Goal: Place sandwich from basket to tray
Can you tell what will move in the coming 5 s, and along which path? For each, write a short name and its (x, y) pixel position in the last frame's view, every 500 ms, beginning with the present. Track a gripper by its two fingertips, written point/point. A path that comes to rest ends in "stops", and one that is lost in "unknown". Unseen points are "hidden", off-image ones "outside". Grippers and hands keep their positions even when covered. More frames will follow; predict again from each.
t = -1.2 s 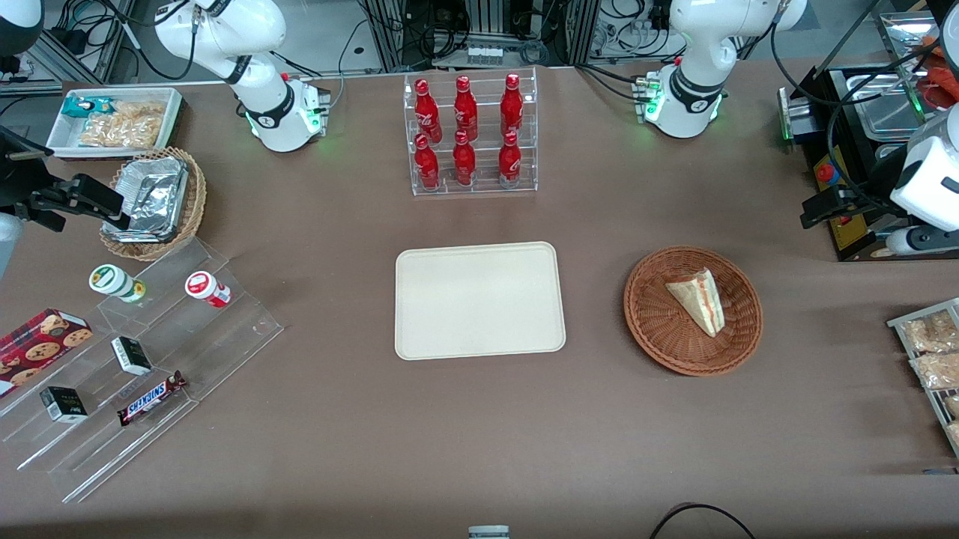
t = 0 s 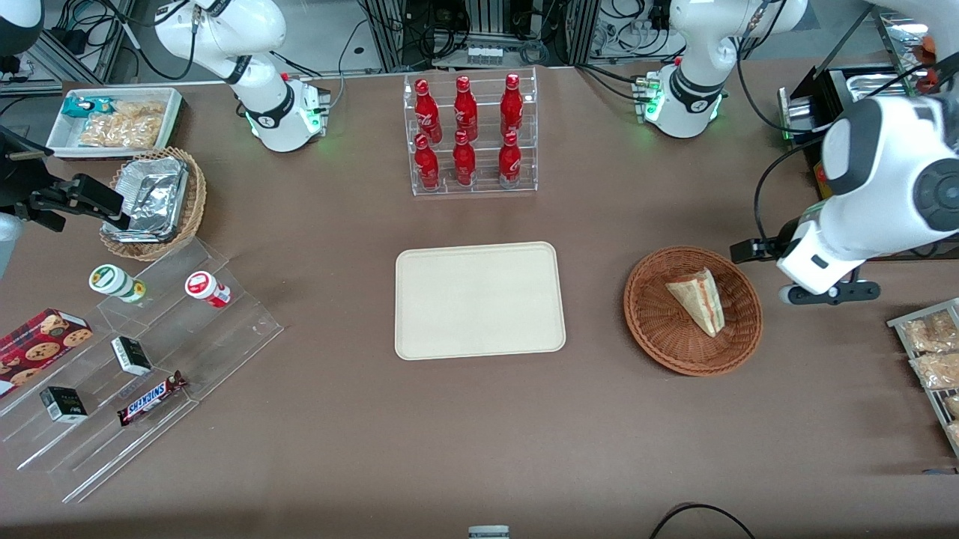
wedge sandwich: (697, 301) (697, 301) (697, 301) (697, 301) (697, 301) (697, 302) (683, 304) (637, 306) (572, 310) (527, 311) (505, 309)
gripper: (737, 258)/(787, 254) (709, 277)/(753, 268) (691, 288)/(728, 270) (689, 288)/(721, 266) (683, 293)/(714, 272) (690, 294)/(703, 285) (689, 282)/(696, 280) (642, 288)/(648, 287) (567, 289)/(574, 288) (514, 291)/(521, 290) (481, 291)/(488, 290)

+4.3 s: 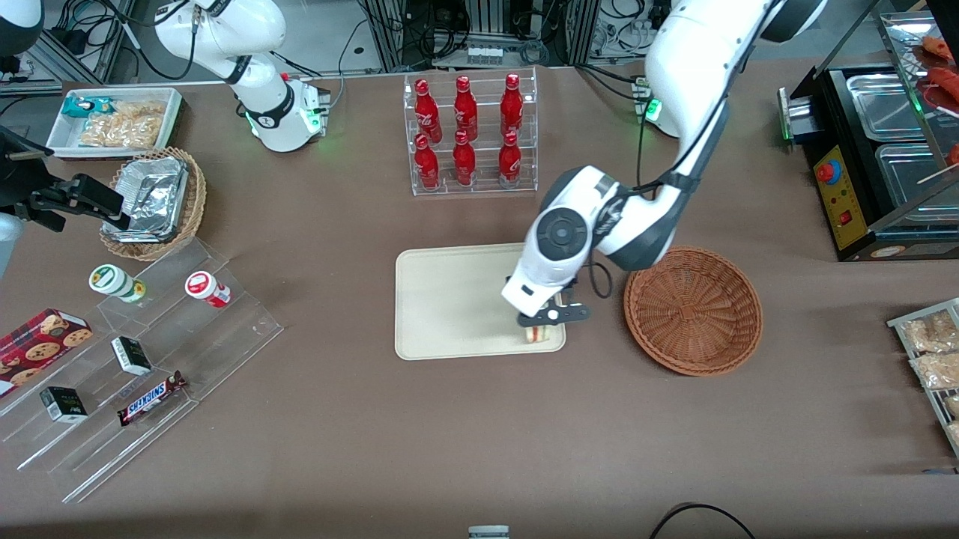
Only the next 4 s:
wedge sandwich: (536, 311) (515, 310) (493, 308) (477, 307) stops
gripper: (534, 291)/(541, 290) (493, 291)/(500, 290) (475, 288)/(481, 287) (473, 290)/(480, 289) (460, 291)/(491, 286) (516, 300)/(560, 287) (595, 309)/(640, 292) (676, 280)/(725, 267) (737, 235)/(792, 229)

